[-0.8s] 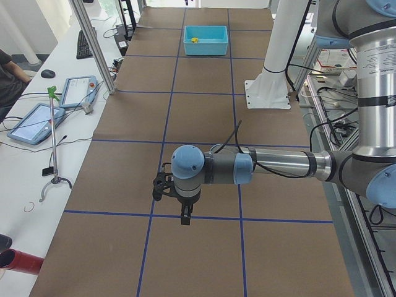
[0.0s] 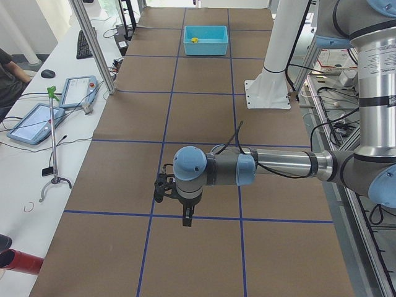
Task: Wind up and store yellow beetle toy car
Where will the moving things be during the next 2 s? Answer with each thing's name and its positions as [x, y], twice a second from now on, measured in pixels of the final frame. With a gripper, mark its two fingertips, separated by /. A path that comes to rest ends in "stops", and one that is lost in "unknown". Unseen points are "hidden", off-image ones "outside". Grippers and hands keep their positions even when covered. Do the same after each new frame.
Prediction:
robot's left gripper: [188, 221]/[191, 197] [194, 225]/[196, 201] [199, 226]/[201, 202] [193, 215]/[197, 192] [194, 217]/[197, 193]

